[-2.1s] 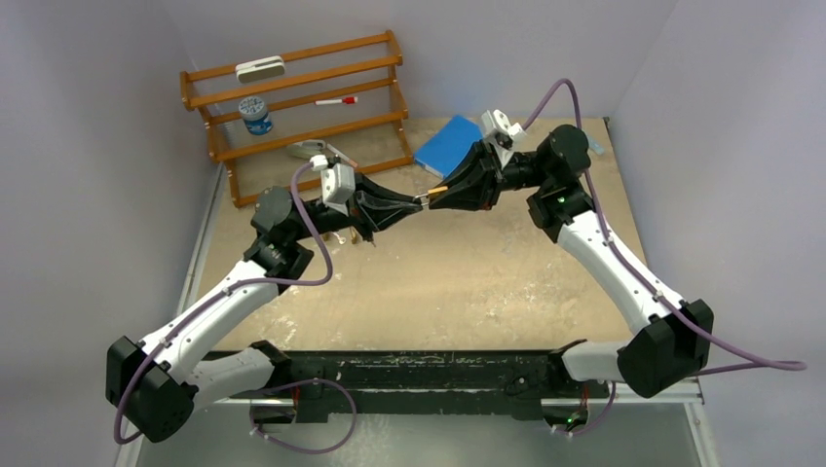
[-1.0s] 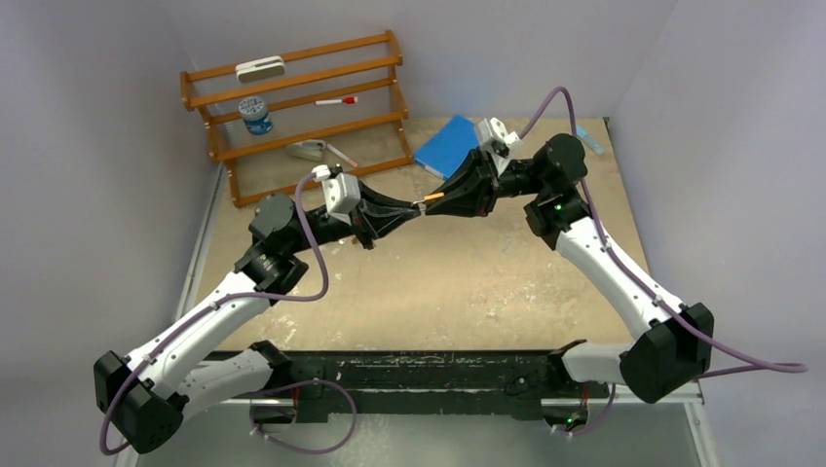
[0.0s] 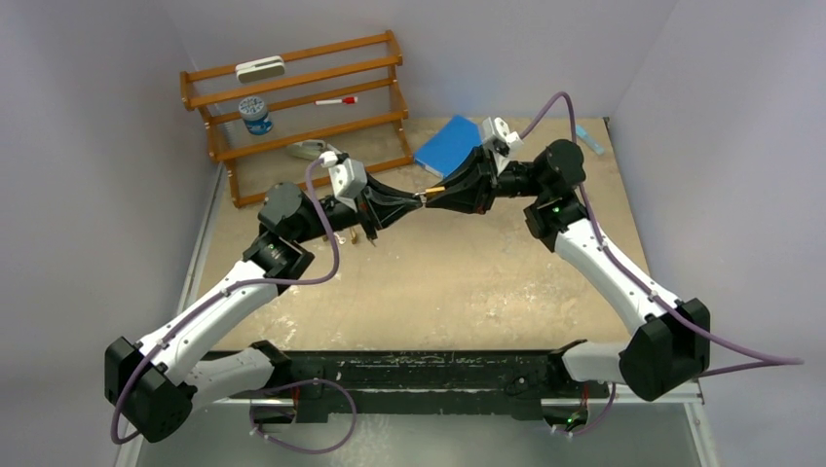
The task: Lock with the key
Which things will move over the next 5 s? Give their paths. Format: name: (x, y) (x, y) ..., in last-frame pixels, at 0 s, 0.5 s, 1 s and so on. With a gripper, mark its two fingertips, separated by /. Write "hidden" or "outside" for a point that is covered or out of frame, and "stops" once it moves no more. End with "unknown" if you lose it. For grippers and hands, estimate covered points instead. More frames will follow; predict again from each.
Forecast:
brass padlock: (431, 195) (432, 201) (428, 203) (425, 204) (420, 201) (416, 199) (401, 192) (387, 197) (399, 205) (394, 228) (386, 233)
small silver keys: hidden (452, 200) (447, 202) (444, 202) (440, 200) (443, 197) (459, 187) (429, 201) (414, 218) (407, 224) (407, 223)
robot's left gripper: (423, 200)/(424, 202) (420, 204)/(421, 207) (415, 206)/(415, 209) (412, 207)/(413, 209) (407, 205)/(408, 207) (401, 200)/(402, 202) (388, 196)/(389, 198) (380, 201)/(382, 202) (395, 208)/(396, 209) (391, 227)/(393, 227) (381, 232)/(383, 232)
robot's right gripper: (422, 201)/(422, 198) (430, 209)/(428, 194) (436, 213)/(436, 189) (438, 209)/(438, 195) (441, 203)/(441, 202) (452, 197)/(452, 196) (468, 181)/(468, 180) (436, 196)/(436, 196) (421, 218)/(421, 218) (413, 221)/(413, 221) (412, 220)/(412, 220)

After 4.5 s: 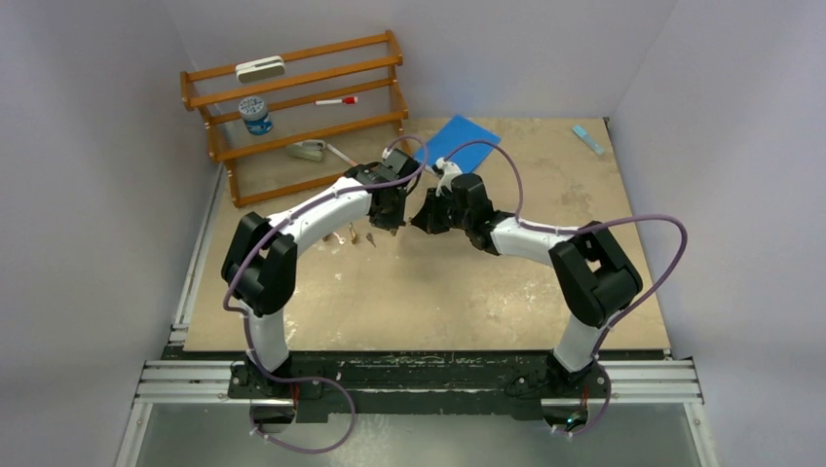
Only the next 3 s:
robot's left gripper: (390, 227)/(392, 227) (381, 232)/(383, 233) (381, 233)/(383, 233) (375, 232)/(385, 233) (369, 197)/(390, 198) (315, 181)/(346, 178) (298, 176)/(333, 170)
robot's right gripper: (413, 221)/(413, 221) (412, 220)/(412, 220) (412, 226)/(412, 226) (409, 232)/(409, 232) (403, 237)/(419, 234) (447, 187)/(476, 185) (476, 177)/(510, 180)

